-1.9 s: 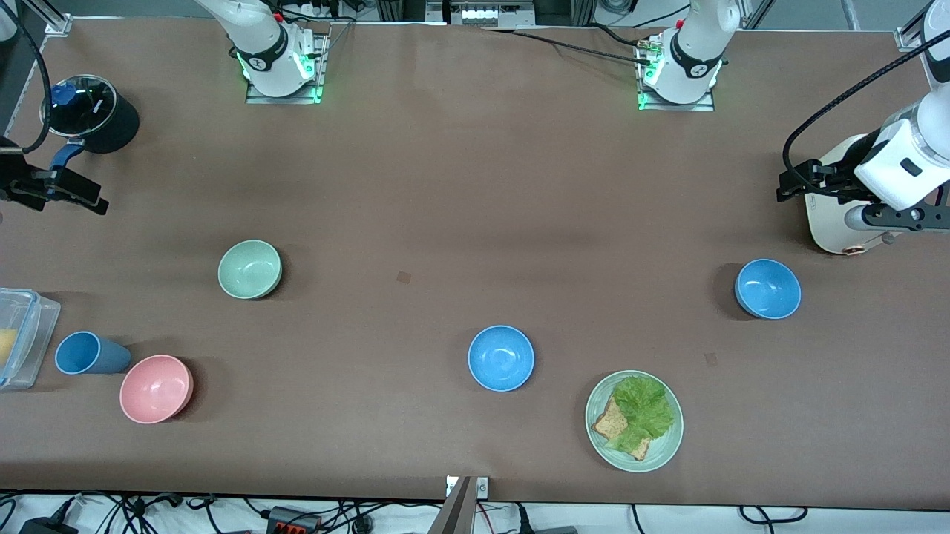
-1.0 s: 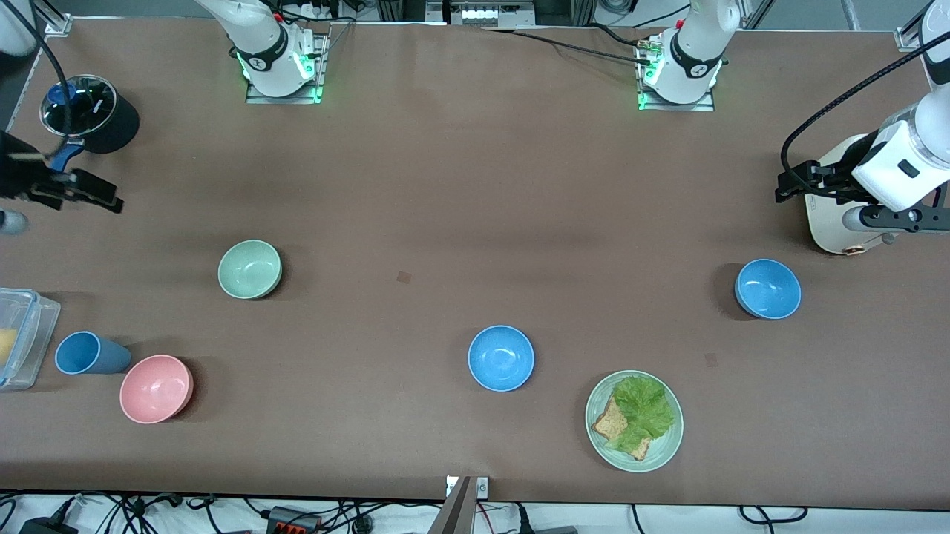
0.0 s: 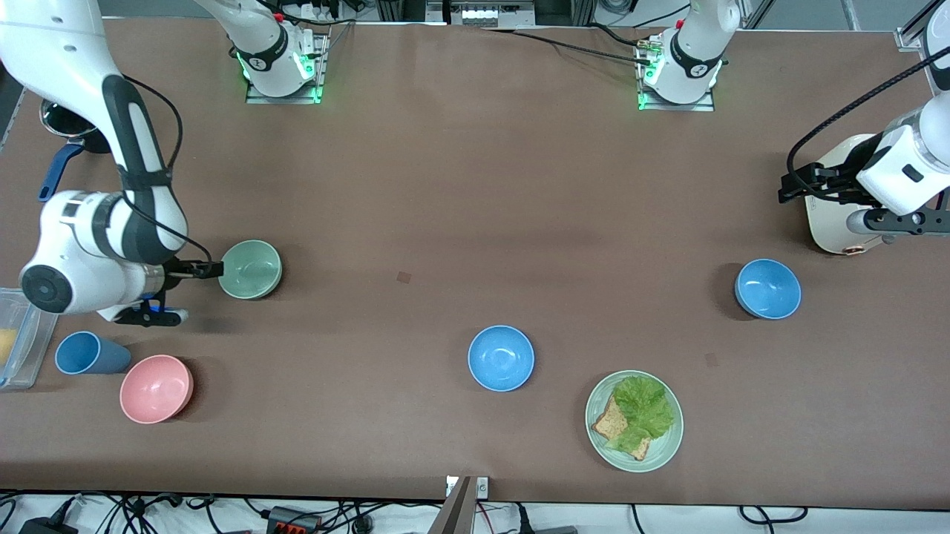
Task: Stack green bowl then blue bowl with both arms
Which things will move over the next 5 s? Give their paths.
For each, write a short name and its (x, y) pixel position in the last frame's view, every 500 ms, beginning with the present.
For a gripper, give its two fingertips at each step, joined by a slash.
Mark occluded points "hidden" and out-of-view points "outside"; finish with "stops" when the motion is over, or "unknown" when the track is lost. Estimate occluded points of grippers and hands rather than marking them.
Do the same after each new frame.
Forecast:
green bowl: (249, 270) (249, 270) (249, 270) (286, 261) (324, 252) (433, 232) (476, 220) (483, 223) stops
robot's left gripper: (782, 198)/(837, 199) (785, 198)/(840, 199) (783, 198)/(838, 199) (782, 198)/(836, 199) (782, 196)/(836, 197) (785, 196)/(839, 197) (788, 197)/(842, 197) (782, 203)/(834, 204) (785, 241)/(835, 247) (795, 263)/(837, 273) (770, 278)/(807, 287)
robot's right gripper: (178, 264)/(218, 266) (195, 269)/(233, 270) (214, 267)/(233, 268) (234, 265)/(236, 265) (293, 261)/(295, 261) (404, 239)/(406, 239) (447, 225)/(449, 225) (453, 226)/(455, 226) (424, 236)/(455, 233) (272, 263)/(318, 274) (187, 273)/(235, 286)

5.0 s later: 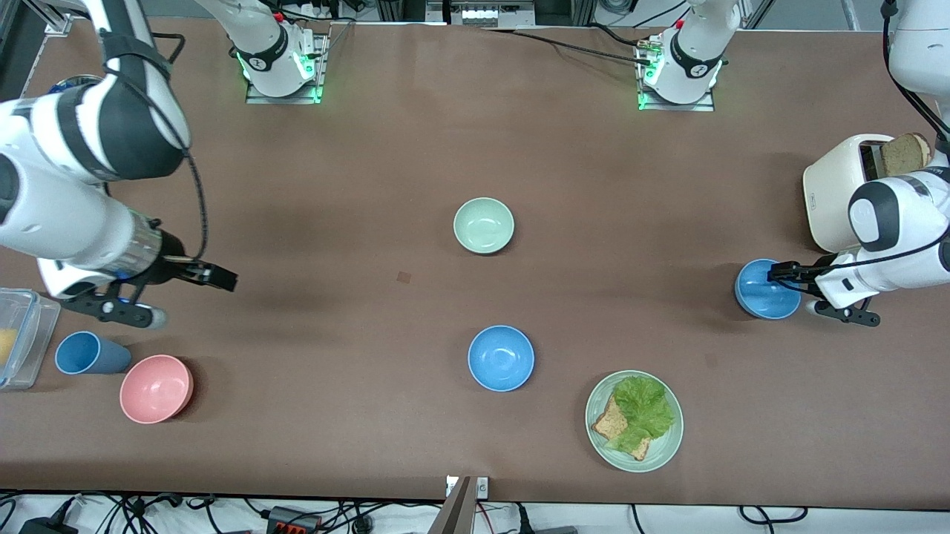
blue bowl: (767, 289) (767, 289) (757, 285) (747, 276) (714, 265) (631, 250) (553, 241) (510, 235) (496, 231) (490, 225) (486, 221)
robot's left gripper: (770, 278)/(807, 287) (774, 281)/(797, 286) (780, 283)/(785, 285) (773, 280)/(775, 281) (750, 270)/(752, 270) (655, 245)/(657, 245) (569, 228)/(571, 227) (526, 220)/(528, 219) (516, 216)/(518, 215) (511, 211)/(513, 210) (507, 206)/(509, 205)
robot's right gripper: (181, 273)/(229, 286) (95, 267)/(147, 275) (40, 229)/(99, 235) (45, 201)/(103, 207) (64, 194)/(119, 199) (59, 190)/(116, 193) stops

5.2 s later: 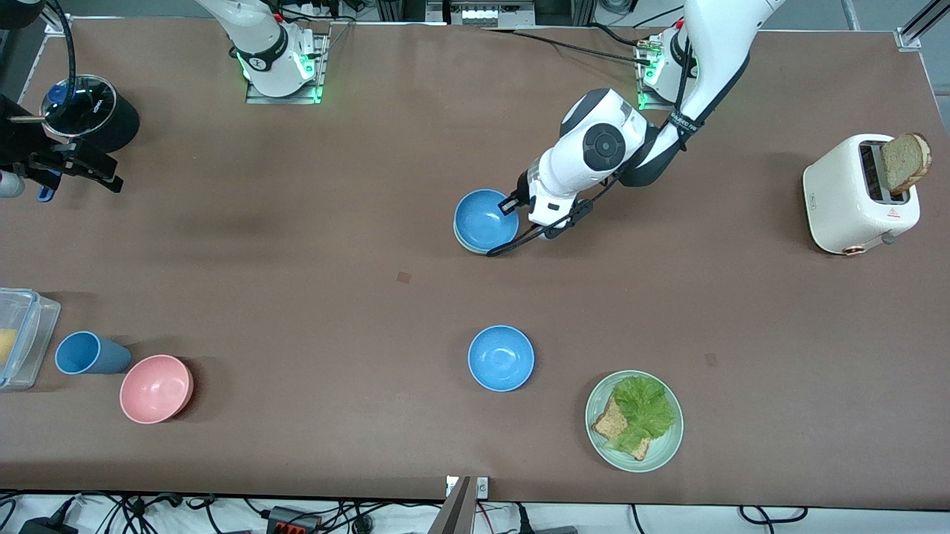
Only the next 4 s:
robot's left gripper: (506, 205)/(508, 204) (502, 202)/(504, 201) (502, 202)/(505, 201) (514, 216)/(525, 207) (564, 236)/(579, 226) (649, 260)/(686, 256) (737, 272)/(786, 274) (774, 228)/(829, 226) (770, 187)/(827, 187)

